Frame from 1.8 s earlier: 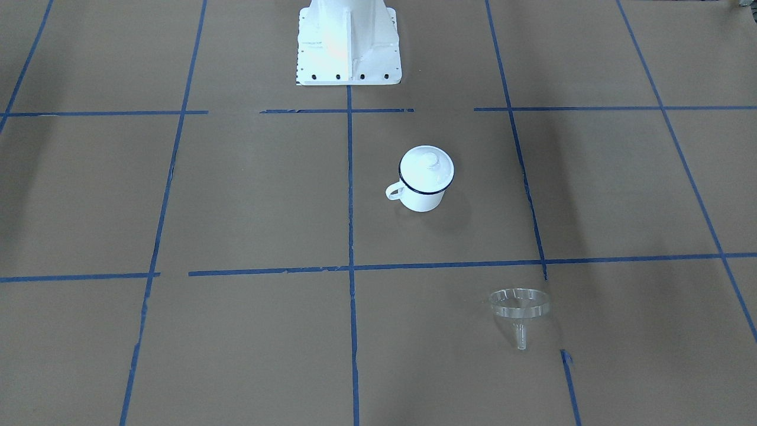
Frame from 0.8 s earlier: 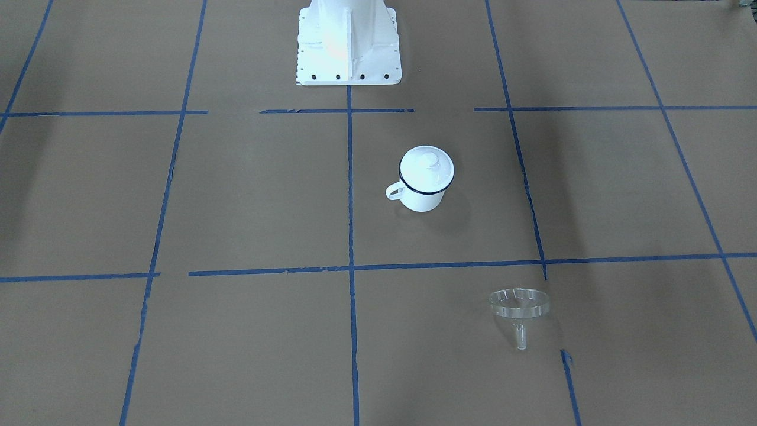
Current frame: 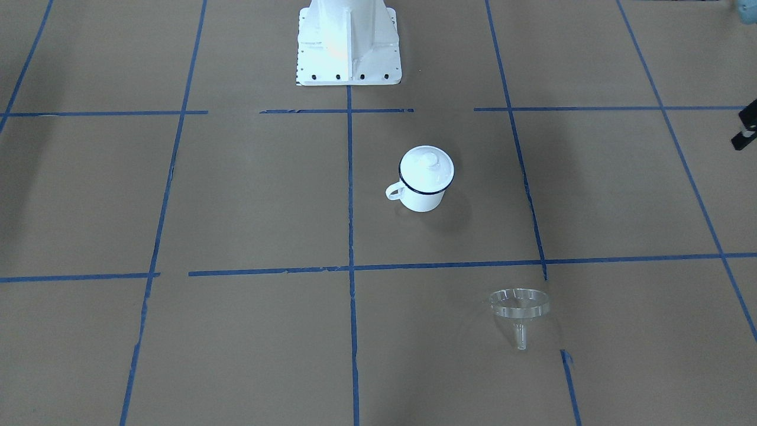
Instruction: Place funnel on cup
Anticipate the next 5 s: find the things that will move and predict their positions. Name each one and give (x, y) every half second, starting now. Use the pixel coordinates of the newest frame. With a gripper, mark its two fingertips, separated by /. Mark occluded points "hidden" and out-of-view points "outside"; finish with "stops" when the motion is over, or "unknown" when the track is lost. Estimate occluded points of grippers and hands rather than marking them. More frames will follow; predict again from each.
white round lid: (426, 167) (426, 167) (426, 167) (426, 167) (426, 167) (426, 167) (426, 167) (426, 167) (433, 163) (444, 158) (454, 153)
robot's left gripper: outside/(734, 148) (630, 162)/(578, 154) (546, 176)/(498, 167) (495, 170)/(449, 164) (468, 165)/(423, 161) (456, 165)/(416, 161) (448, 165)/(419, 162) (442, 164)/(419, 162) (437, 162)/(417, 160) (436, 158)/(419, 156) (454, 140)/(436, 138)

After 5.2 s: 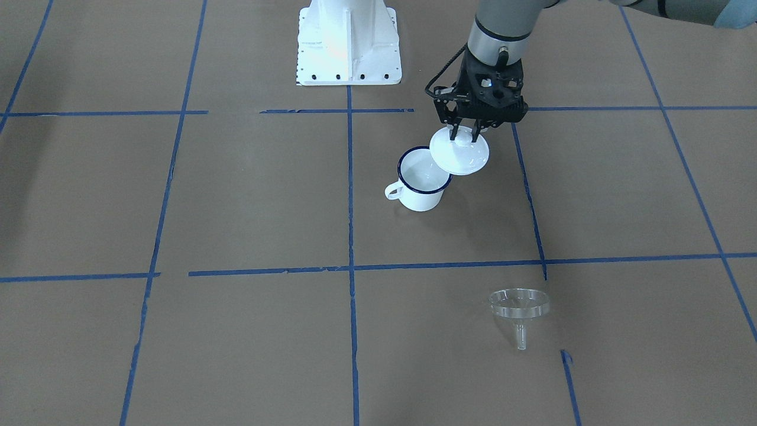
white round lid: (459, 150) (475, 167) (490, 184) (506, 201) (505, 203) stops
robot's left gripper: (473, 141)/(455, 139) (515, 157)/(499, 154) (524, 186)/(508, 184) (519, 195)/(504, 193) (521, 195)/(490, 191) (531, 217)/(487, 215) (516, 245)/(481, 257) (513, 279)/(492, 302) (515, 298)/(502, 325) (512, 303)/(501, 326) (506, 318)/(504, 322)

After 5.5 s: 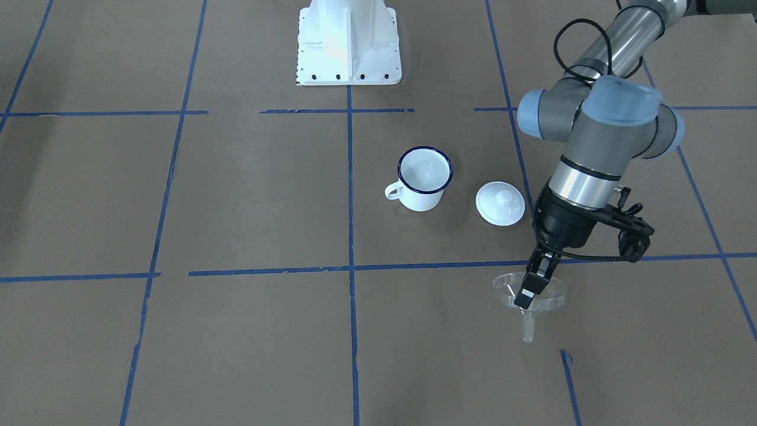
clear funnel: (529, 299) (534, 235) (493, 187) (446, 141) (430, 140) (427, 154) (427, 166) stops
robot's left gripper: (519, 307)/(519, 308) (519, 241)/(519, 242) (489, 179)/(487, 180) (417, 138)/(416, 138) (401, 139)/(399, 140) (399, 143)/(397, 144) (420, 147)/(390, 157) (437, 156)/(393, 162) (529, 186)/(481, 180) (674, 210)/(622, 202) outside/(711, 184)

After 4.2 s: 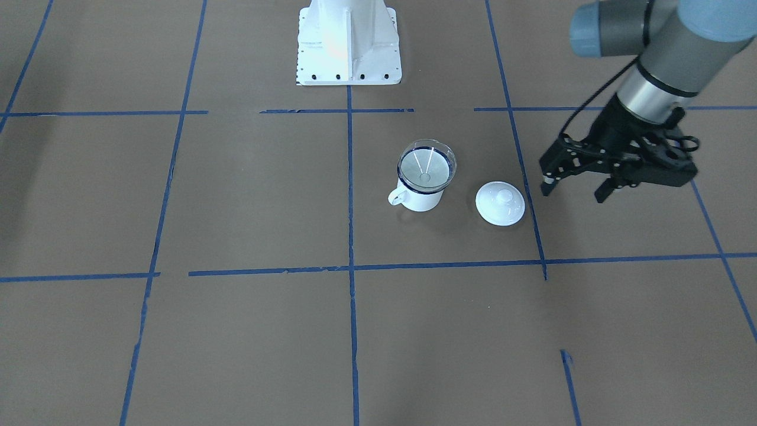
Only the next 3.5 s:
robot's left gripper: (592, 200)/(542, 193) (731, 204)/(677, 195) outside/(725, 177) outside/(743, 170) outside outside outside outside

